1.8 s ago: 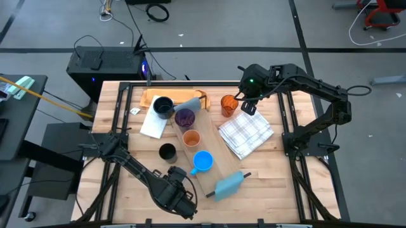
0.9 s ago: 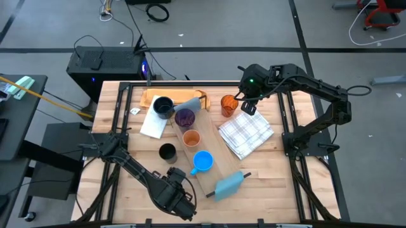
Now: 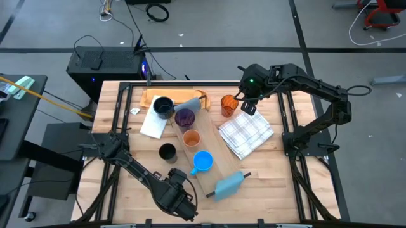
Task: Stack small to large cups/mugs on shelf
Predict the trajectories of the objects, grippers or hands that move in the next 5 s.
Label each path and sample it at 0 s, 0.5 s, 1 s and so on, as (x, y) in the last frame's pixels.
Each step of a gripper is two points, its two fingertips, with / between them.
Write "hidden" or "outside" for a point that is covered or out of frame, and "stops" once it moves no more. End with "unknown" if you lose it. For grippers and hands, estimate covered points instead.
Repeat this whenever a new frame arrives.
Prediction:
clear plastic cup: hidden hidden hidden hidden hidden (181, 174) (189, 177) (202, 179) (207, 180) stops
robot's left gripper: (169, 186)/(172, 188) (171, 185)/(173, 186) (170, 185)/(172, 187) (171, 183)/(173, 184) (171, 182)/(172, 184) (171, 179)/(173, 180) (179, 183)/(181, 184) (192, 183)/(193, 184) (197, 183)/(198, 184) (202, 186)/(203, 187) (203, 187)/(204, 187)

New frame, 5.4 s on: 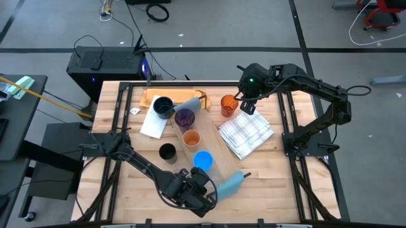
robot's left gripper: (204, 187)/(204, 188) (202, 186)/(203, 187) (201, 187)/(202, 188) (201, 188)/(203, 191) (200, 186)/(206, 192) (186, 177)/(192, 184) (182, 156)/(187, 162) (191, 142)/(194, 147) (175, 130)/(178, 137) (164, 105)/(167, 111) (165, 103)/(168, 109)
robot's right gripper: (241, 98)/(243, 94) (241, 98)/(243, 94) (241, 98)/(243, 94) (241, 98)/(243, 94) (241, 98)/(243, 94) (241, 98)/(243, 94) (241, 98)/(243, 94) (241, 98)/(243, 94) (241, 99)/(244, 95) (239, 107)/(242, 104) (231, 92)/(233, 89)

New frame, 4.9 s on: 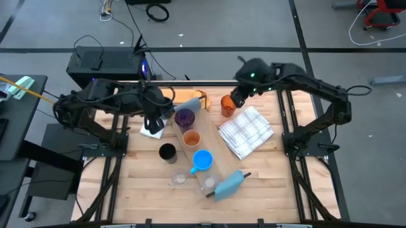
robot's left gripper: (164, 104)/(167, 110) (167, 103)/(169, 108) (168, 106)/(170, 112) (168, 112)/(170, 117) (164, 135)/(167, 142) (156, 142)/(160, 148) (157, 144)/(162, 150) (153, 149)/(159, 153) (158, 153)/(164, 158) (157, 148)/(162, 153) (158, 148)/(163, 152)
robot's right gripper: (230, 94)/(233, 91) (234, 94)/(236, 91) (234, 94)/(236, 91) (234, 94)/(236, 91) (233, 94)/(236, 91) (233, 96)/(235, 93) (232, 102)/(234, 98) (231, 106)/(233, 102) stops

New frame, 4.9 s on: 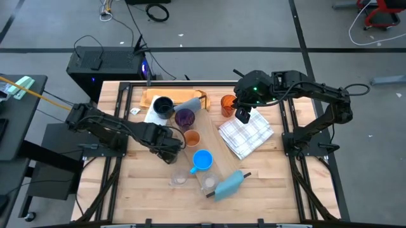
dark gray mug: (168, 153) (168, 153) (168, 153) (167, 143) (173, 127) (176, 126) (180, 114) (188, 104) (185, 107) stops
robot's left gripper: (158, 147)/(163, 152) (161, 147)/(163, 149) (162, 147)/(162, 147) (159, 141)/(159, 141) (165, 119)/(165, 119) (169, 114)/(169, 114) (168, 104)/(168, 104) (178, 95)/(178, 95) (176, 99)/(176, 99) stops
robot's right gripper: (231, 107)/(233, 103) (231, 107)/(233, 103) (231, 106)/(233, 102) (231, 106)/(233, 101) (226, 130)/(223, 125) (221, 126)/(219, 121) (221, 122)/(219, 117) stops

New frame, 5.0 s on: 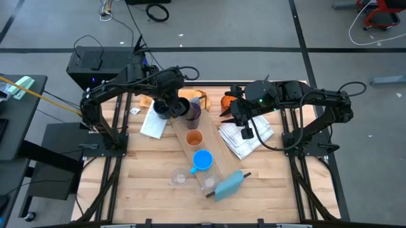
dark gray mug: (185, 108) (182, 104) (198, 93) (210, 98) (212, 103) (211, 102) (209, 104) (206, 108) (206, 109) (205, 112) (205, 113)
robot's left gripper: (177, 100)/(177, 100) (173, 95)/(173, 95) (186, 86)/(186, 86) (199, 89)/(199, 89) (203, 94)/(203, 94) (203, 92)/(203, 92) (204, 98)/(204, 98) (201, 100)/(201, 100) (201, 99)/(201, 99) (202, 103)/(202, 103) (201, 103)/(201, 103)

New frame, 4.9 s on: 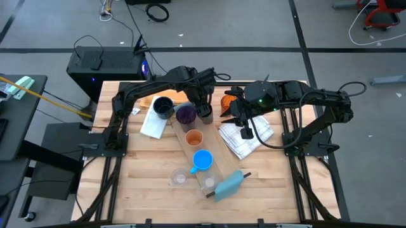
robot's left gripper: (201, 103)/(201, 103) (201, 104)/(201, 104) (199, 105)/(199, 105) (200, 105)/(200, 105) (199, 104)/(201, 107) (201, 95)/(204, 101) (205, 85)/(208, 92) (195, 80)/(197, 88) (193, 86)/(195, 94) stops
robot's right gripper: (222, 123)/(221, 117) (222, 123)/(221, 117) (222, 123)/(220, 117) (222, 123)/(221, 118) (223, 122)/(222, 117) (223, 123)/(222, 118) (224, 116)/(223, 111) (225, 107)/(225, 103) (222, 110)/(221, 107) (223, 111)/(222, 108) (231, 109)/(230, 105)

